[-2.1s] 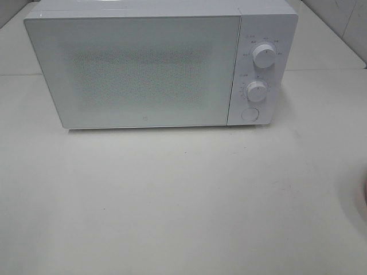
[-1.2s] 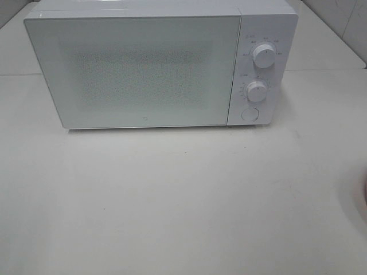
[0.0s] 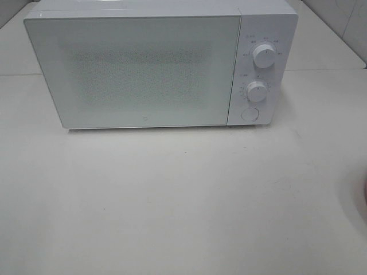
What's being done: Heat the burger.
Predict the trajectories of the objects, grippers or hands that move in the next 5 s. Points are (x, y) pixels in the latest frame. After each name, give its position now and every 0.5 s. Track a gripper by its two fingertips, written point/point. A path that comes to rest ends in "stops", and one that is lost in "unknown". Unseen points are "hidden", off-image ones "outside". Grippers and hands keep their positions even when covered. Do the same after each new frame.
black robot gripper: outside outside outside (339, 44)/(344, 39) (324, 66)/(329, 60) (289, 98)/(294, 93) (268, 110)/(273, 106) (270, 111)/(274, 112) (275, 113)/(277, 119) (272, 124)/(274, 130) (268, 136)/(270, 141)

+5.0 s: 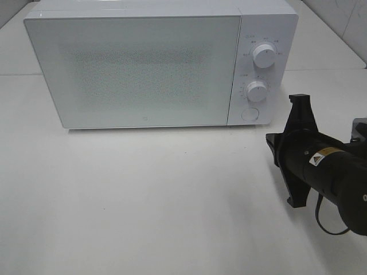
white microwave door: (138, 73) (138, 73) (138, 73) (138, 73) (138, 73) (138, 75) (137, 83) (113, 110) (93, 124) (88, 127) (88, 127)
black robot gripper: (268, 136)/(270, 142) (261, 121)/(262, 126) (252, 117)/(253, 121) (250, 113)/(251, 117) (248, 114)/(249, 118) (248, 112)/(249, 116) (245, 113)/(246, 117) (244, 113)/(245, 117) (249, 109)/(250, 113) (249, 111)/(251, 115) (259, 122)/(261, 125)

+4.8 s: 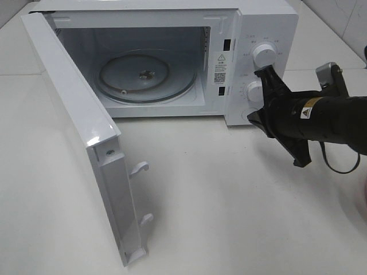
black robot gripper: (248, 116)/(250, 120) (274, 131)/(277, 134) (294, 169)/(306, 171) (315, 207)/(336, 208) (332, 220)/(358, 221) (351, 197)/(366, 198) (358, 188)/(366, 188) (350, 199)/(366, 198) (345, 207)/(366, 204) (356, 206)/(366, 205) (363, 205)/(366, 204)

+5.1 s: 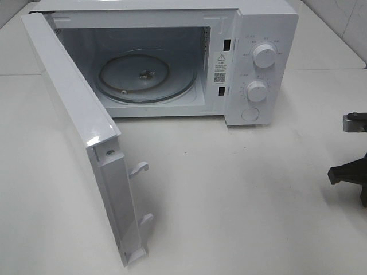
pink plate: hidden hidden hidden hidden hidden hidden hidden (366, 168) (366, 163) (346, 154) (318, 146)
burger with lettuce: hidden hidden hidden hidden hidden hidden hidden hidden (366, 146) (366, 135) (329, 122)
black robot gripper: (365, 205)/(366, 204) (366, 204)/(366, 202) (366, 203)/(366, 202) (366, 195)/(366, 193) (366, 186)/(366, 184) (366, 188)/(366, 186) (365, 192)/(366, 192) (360, 195)/(362, 199) (350, 192)/(351, 196) (338, 183)/(339, 188) (322, 174)/(323, 179)

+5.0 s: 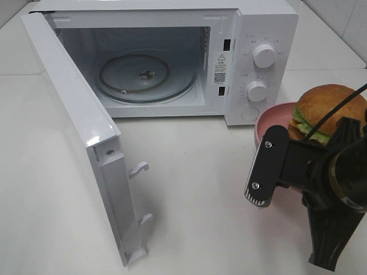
pink plate: (318, 146) (285, 138) (248, 139) (217, 147) (212, 147) (202, 142) (186, 128) (176, 126) (161, 113) (154, 100) (150, 92)
burger with lettuce: (329, 122) (287, 113) (244, 112) (209, 119) (206, 119) (196, 114) (182, 98) (171, 100) (157, 89) (153, 77) (152, 70)
black robot gripper: (322, 174)/(323, 179) (302, 165)/(303, 171) (277, 164)/(278, 170) (256, 170)/(257, 176) (256, 166)/(257, 172) (250, 160)/(251, 166) (236, 147)/(238, 152) (223, 144)/(224, 149) (200, 129)/(201, 134) (187, 114)/(188, 119) (179, 105)/(180, 110)

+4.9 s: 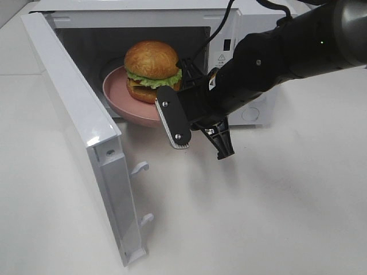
pink plate: (152, 95) (144, 84) (143, 84) (140, 81) (147, 78) (149, 76) stops
burger with lettuce: (153, 72) (146, 61) (145, 62) (142, 61) (146, 59) stops
black robot gripper: (181, 108)/(182, 113) (171, 95)/(173, 100) (166, 96)/(167, 101) (161, 92)/(162, 97) (163, 90)/(163, 95) (164, 88)/(165, 93) (164, 84)/(165, 96) (165, 77)/(167, 100) (172, 83)/(176, 111) (188, 90)/(199, 117) (204, 97)/(222, 124)

